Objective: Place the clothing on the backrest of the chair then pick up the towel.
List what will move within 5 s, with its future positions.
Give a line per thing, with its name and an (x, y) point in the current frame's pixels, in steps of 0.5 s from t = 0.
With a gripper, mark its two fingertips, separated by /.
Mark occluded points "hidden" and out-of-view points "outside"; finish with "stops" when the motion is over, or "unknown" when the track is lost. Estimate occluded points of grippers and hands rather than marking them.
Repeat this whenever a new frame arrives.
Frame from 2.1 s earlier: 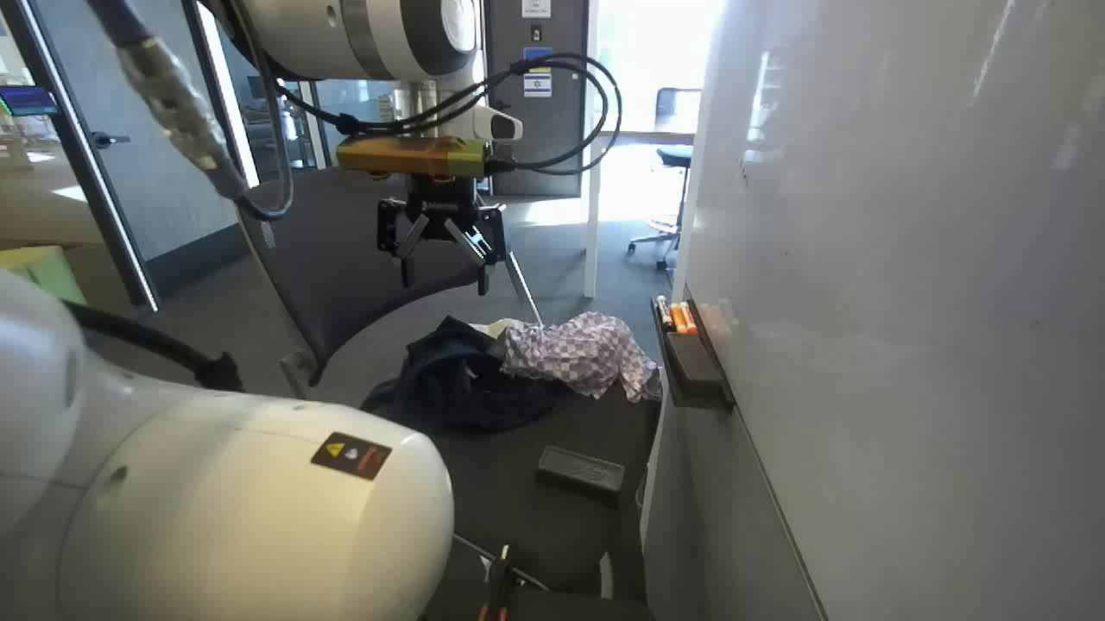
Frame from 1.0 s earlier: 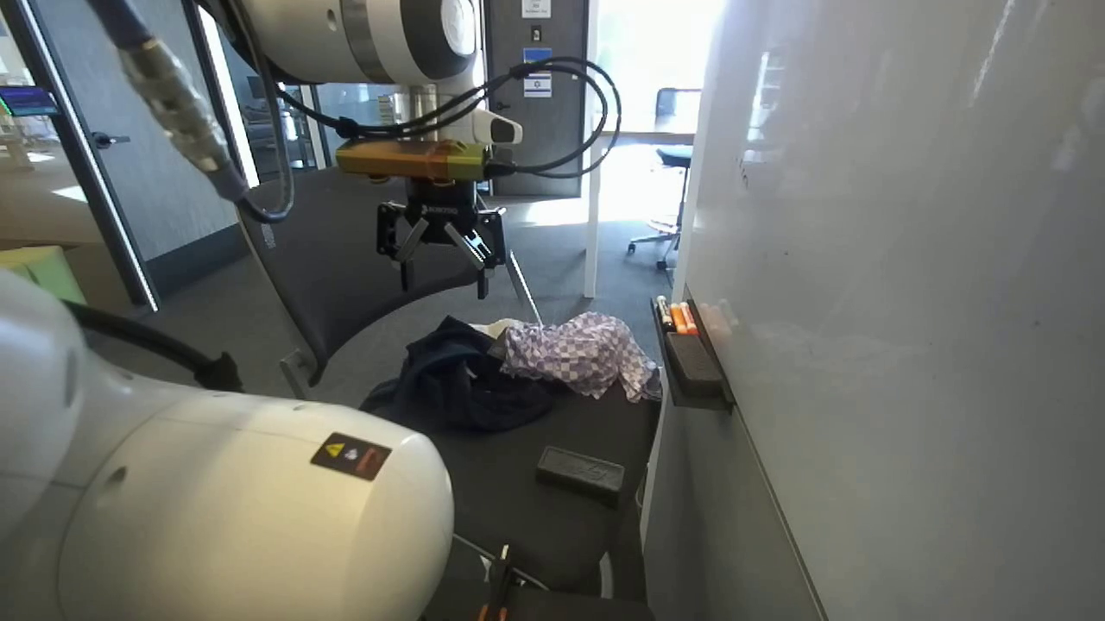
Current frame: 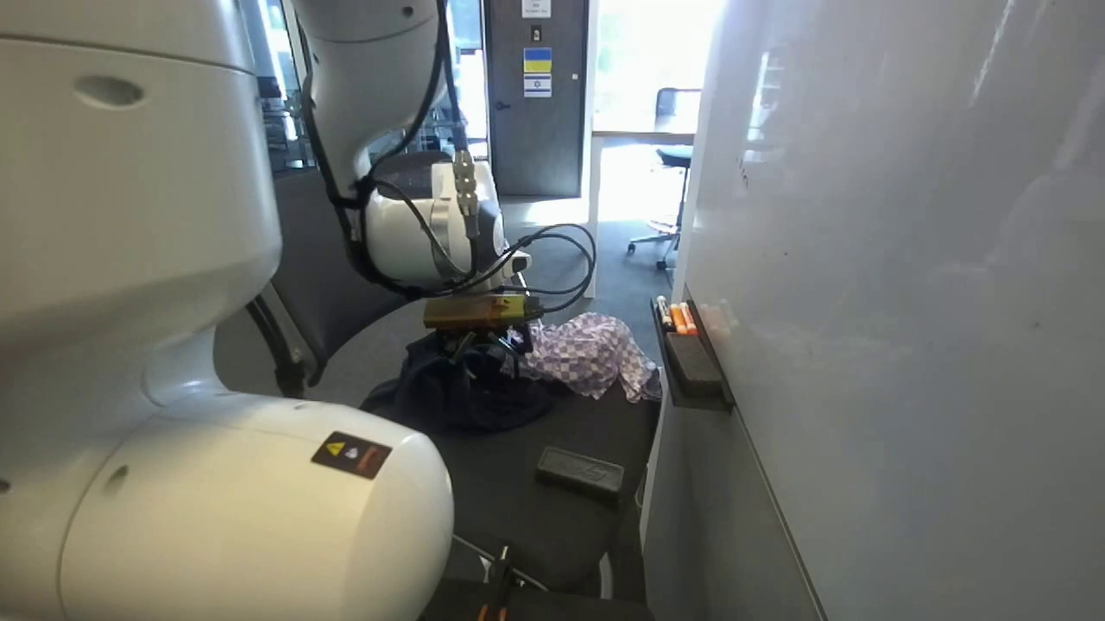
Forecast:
gripper: (516, 371)/(465, 375) (504, 393)/(457, 390) (488, 400)/(440, 395) (502, 415)/(468, 413) (489, 419)/(484, 419) (485, 396)/(481, 397) (489, 338)/(480, 340) (495, 392)/(455, 400) (468, 392)/(420, 404) (463, 396)/(435, 406) (458, 398)/(454, 400)

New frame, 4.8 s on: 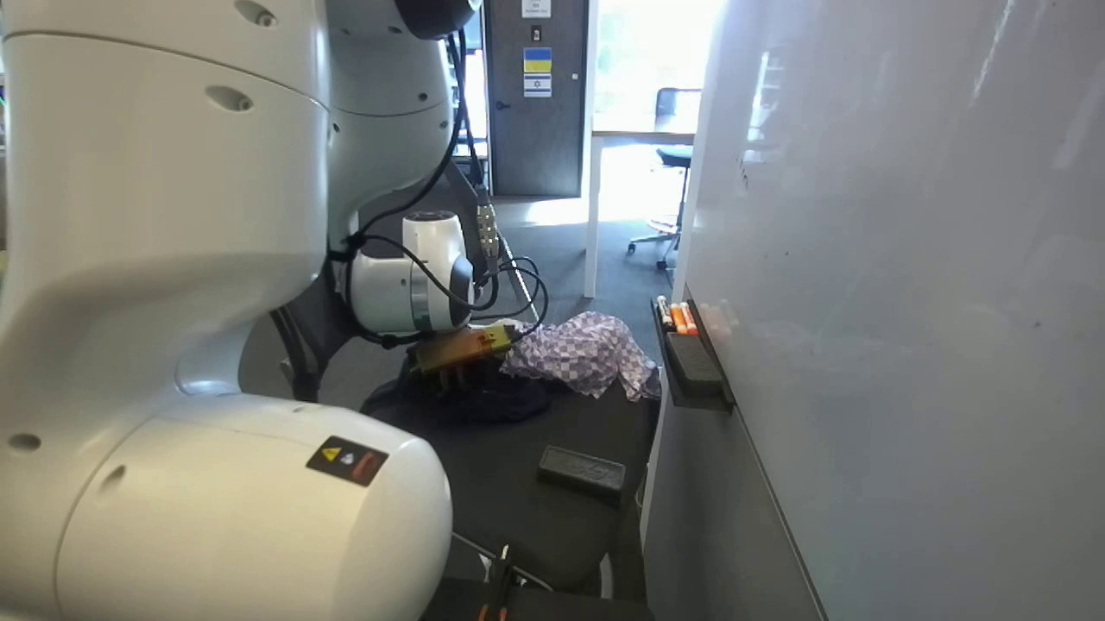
dark navy garment: (458, 386) (458, 375) (453, 324) (408, 232) (376, 185) stops
gripper: (459, 399)/(447, 403) (460, 373)/(455, 374) (457, 273)/(452, 274) (393, 158)/(389, 160) (344, 103)/(339, 105) (265, 153)/(251, 155) (249, 104)/(198, 104) (382, 30)/(331, 33) (535, 99)/(491, 108) (559, 239)/(516, 247) (589, 324)/(547, 330)

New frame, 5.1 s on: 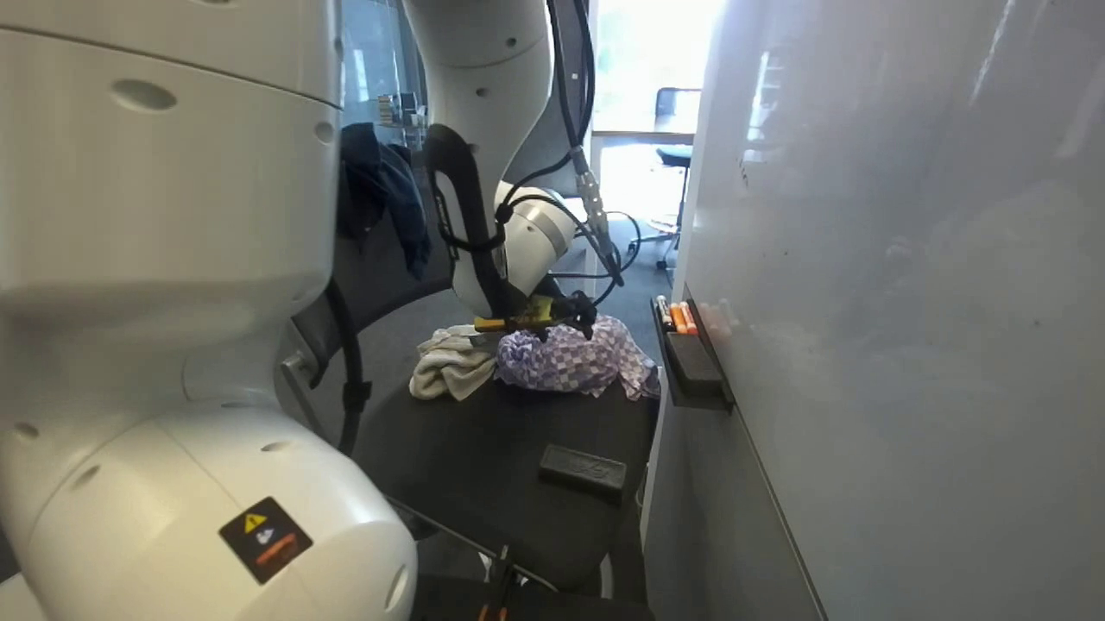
purple checkered shirt: (580, 355) (580, 356) (580, 359) (579, 358) (570, 350) (542, 323) (497, 267) (446, 195) (414, 170) (401, 194) (395, 197)
gripper: (588, 333)/(546, 337) (597, 349)/(559, 345) (596, 366)/(566, 363) (582, 363)/(573, 362) (570, 348)/(564, 347) (525, 278)/(517, 279) (485, 178)/(477, 180) (426, 58)/(417, 59) (357, 55)/(348, 53) (284, 109)/(273, 105) (259, 112)/(214, 94)

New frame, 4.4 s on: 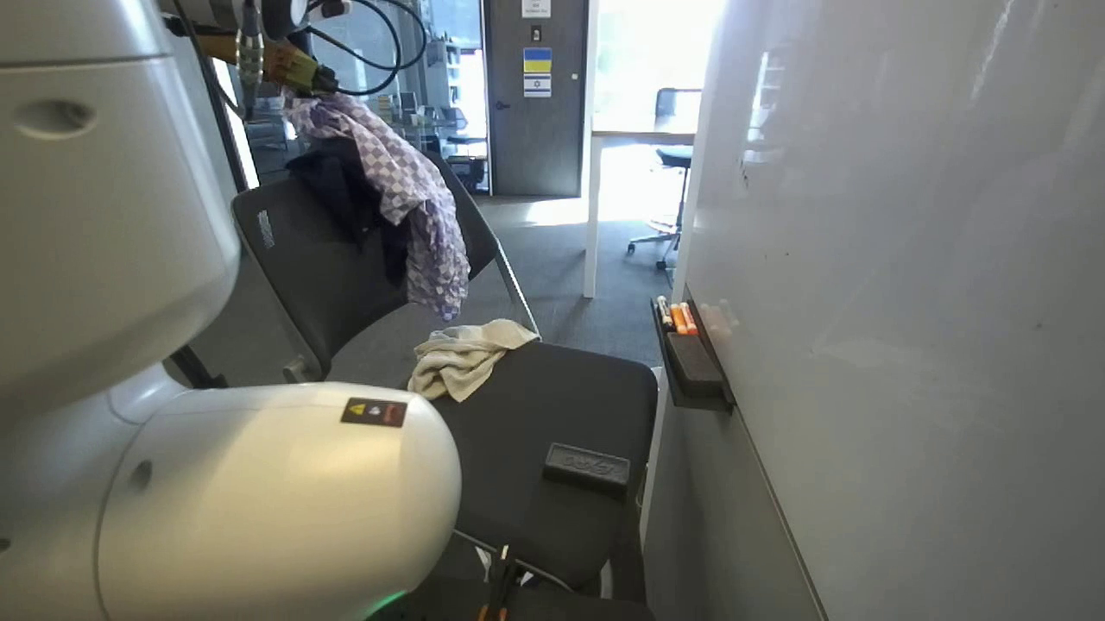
gripper: (303, 105)/(292, 102) (248, 119)/(209, 104) (326, 78)/(269, 64) (417, 62)/(366, 56) (422, 99)/(379, 105) (558, 222)/(519, 225) (574, 334)/(530, 329) (504, 367)/(460, 357) (481, 362)/(439, 347) (469, 390)/(427, 373) (451, 395)/(412, 380)

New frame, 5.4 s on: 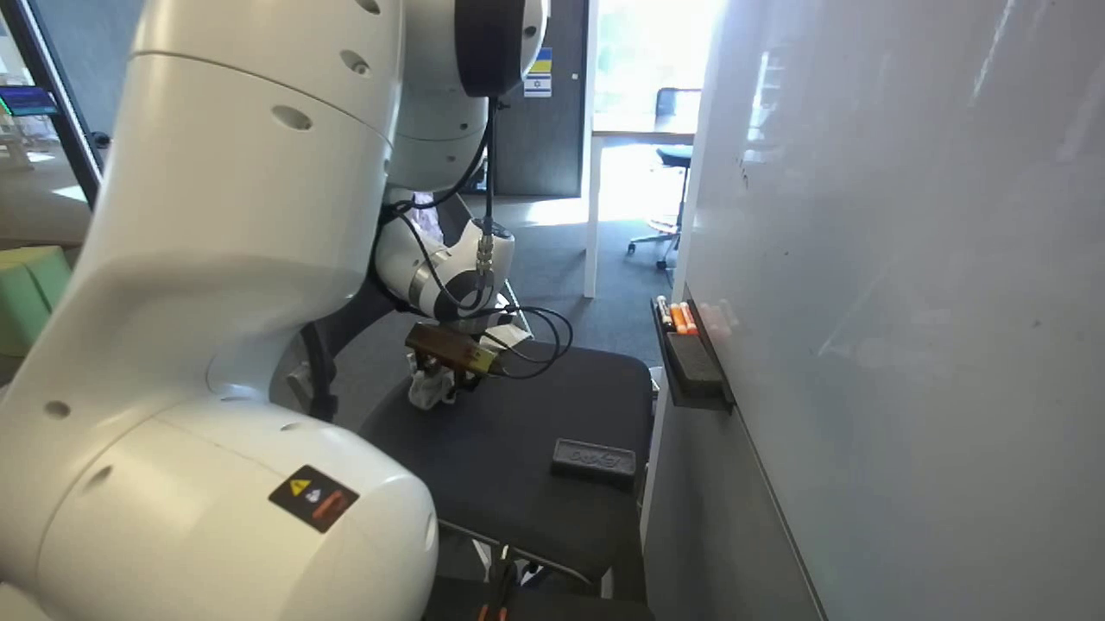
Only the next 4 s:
cream towel: (458, 364) (462, 350) (466, 337) (473, 317) (488, 293) (472, 272) (453, 263) (442, 260) (461, 264)
gripper: (451, 397)/(431, 389) (446, 393)/(441, 391) (459, 366)/(453, 364) (474, 316)/(468, 316) (478, 251)/(471, 252) (464, 226)/(457, 227) (449, 224)/(442, 225) (432, 216)/(425, 216) (457, 218)/(450, 219)

